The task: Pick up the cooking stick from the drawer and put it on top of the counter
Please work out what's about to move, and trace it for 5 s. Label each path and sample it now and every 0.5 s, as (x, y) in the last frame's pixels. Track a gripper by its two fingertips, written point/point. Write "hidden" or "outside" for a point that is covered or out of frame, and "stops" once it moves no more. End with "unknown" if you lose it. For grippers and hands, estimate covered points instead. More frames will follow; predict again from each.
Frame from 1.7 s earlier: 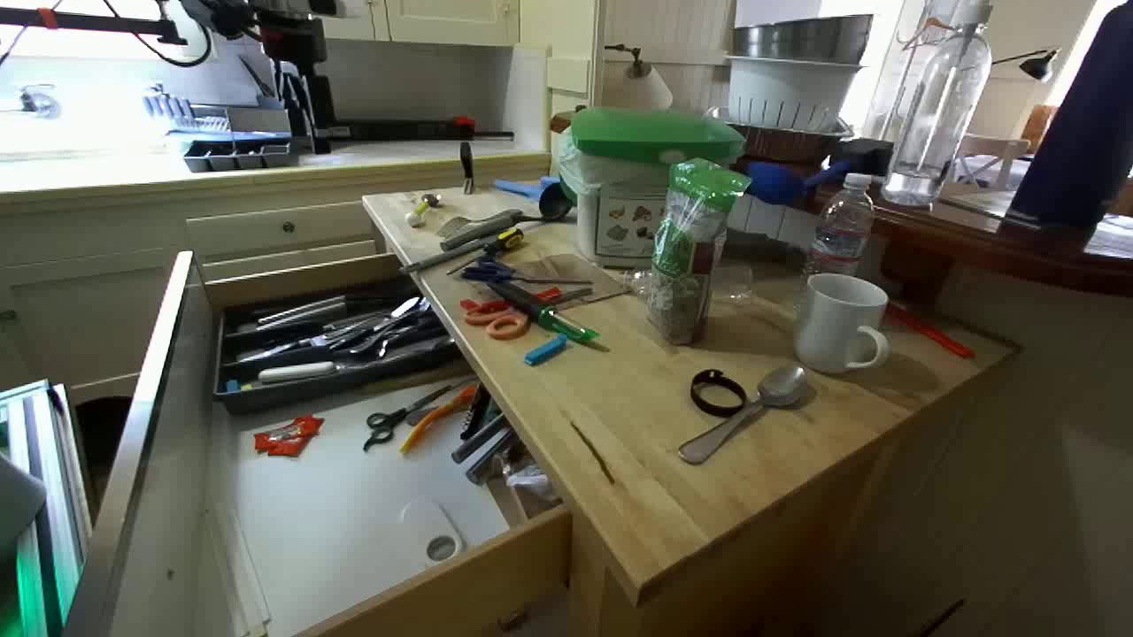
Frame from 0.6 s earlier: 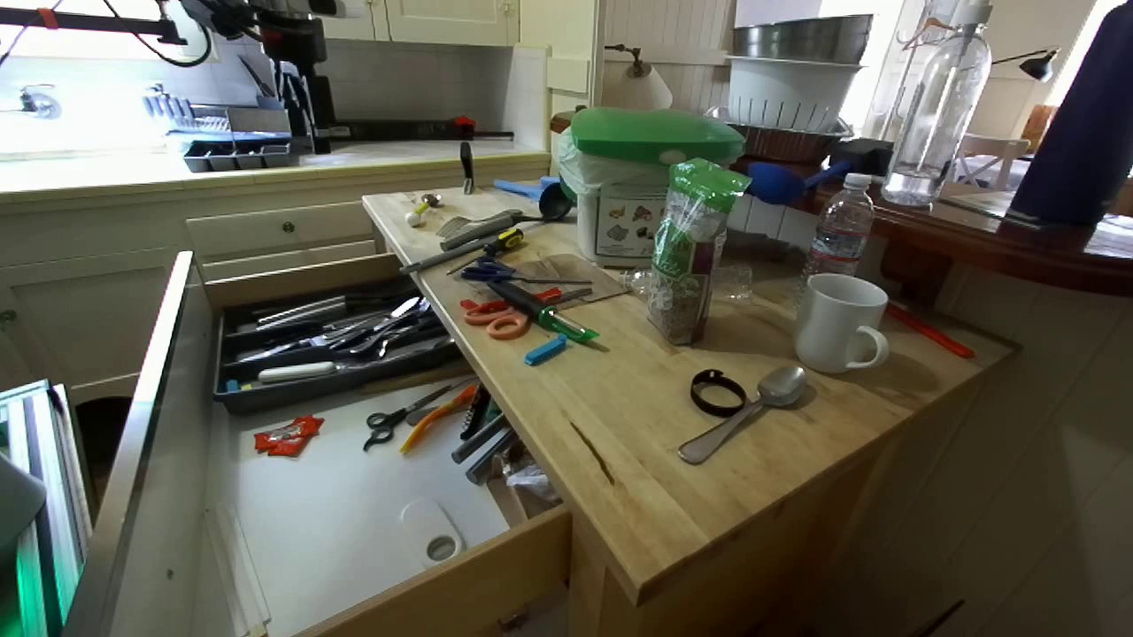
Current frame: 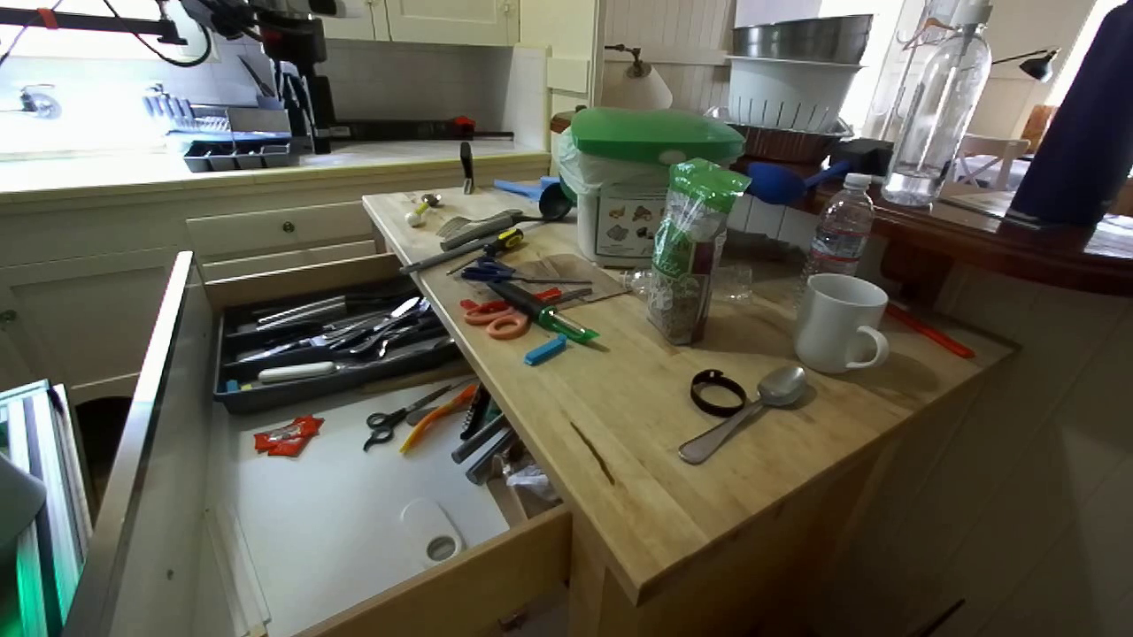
gripper: (323, 154)/(301, 139) (324, 165)/(301, 150) (317, 212)/(304, 196) (304, 224)/(299, 207) (292, 254)/(286, 234) (288, 293)/(290, 275) (304, 301)/(309, 286) (325, 290)/(317, 271) (321, 295)/(312, 276) (331, 313)/(323, 295) (333, 312)/(325, 297)

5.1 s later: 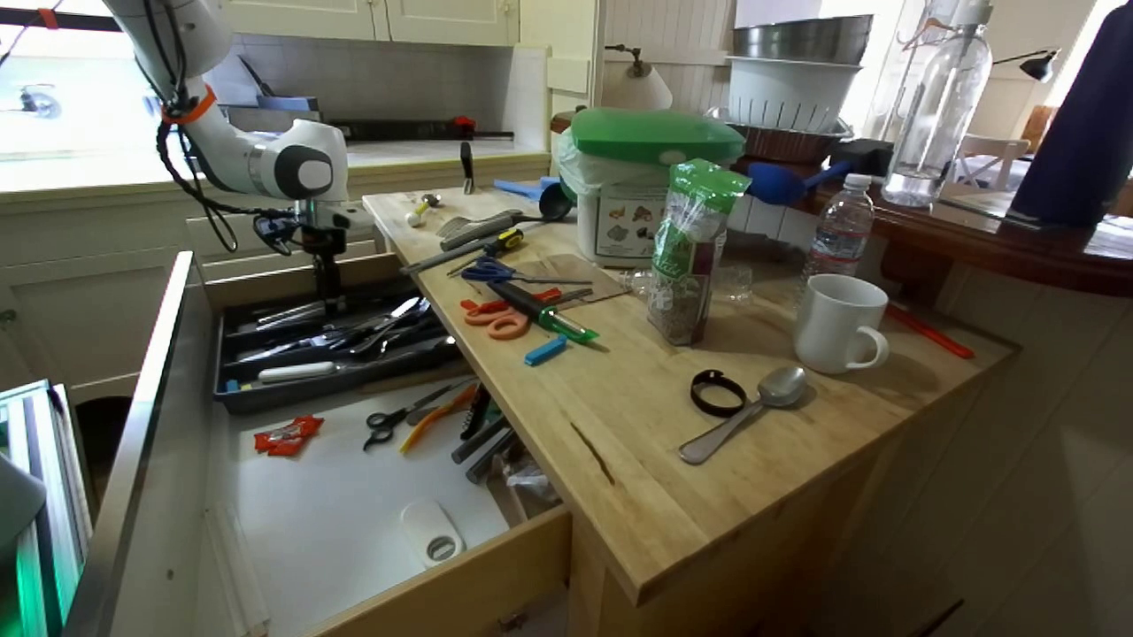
dark cooking spoon with grey handle: (331, 304) (331, 304) (330, 303) (327, 292) (309, 267) (284, 239) (278, 212) (326, 192) (375, 172) (420, 162) (463, 165)
gripper: (333, 313)/(324, 299) (327, 317)/(320, 305) (324, 314)/(320, 308) (319, 298)/(318, 294) (296, 269)/(298, 263) (252, 251)/(254, 243) (221, 217)/(219, 208) (262, 218)/(257, 212) (351, 179)/(346, 175) (405, 174)/(397, 174) (471, 166)/(461, 168)

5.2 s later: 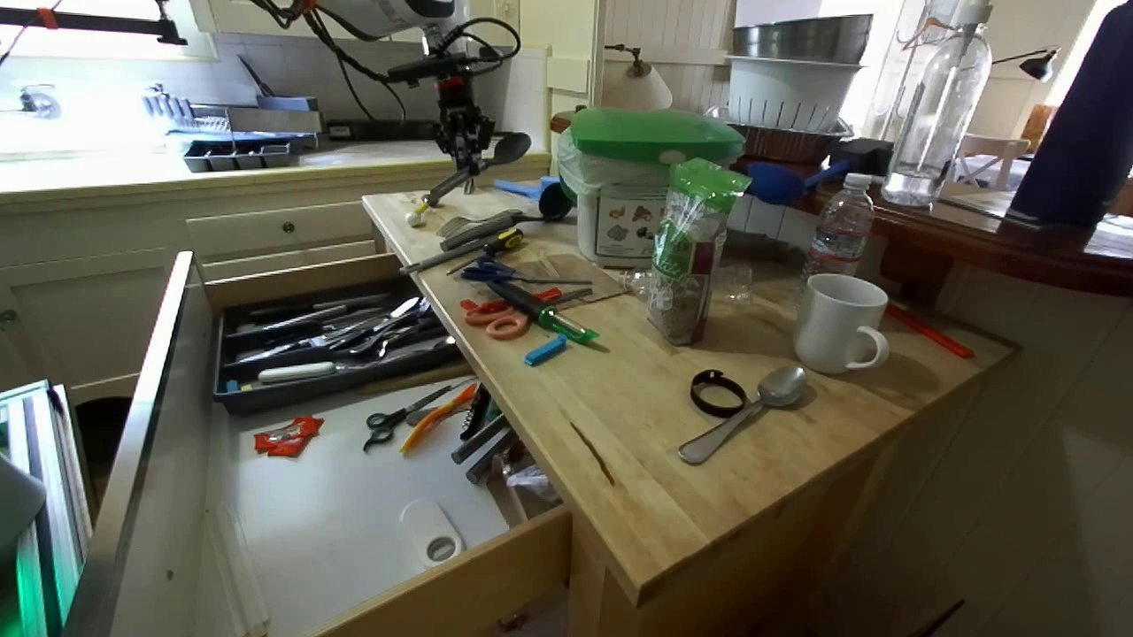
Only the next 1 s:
dark cooking spoon with grey handle: (480, 166) (489, 185) (464, 207)
gripper: (476, 175)/(466, 176) (482, 199)/(473, 198) (468, 175)/(441, 174)

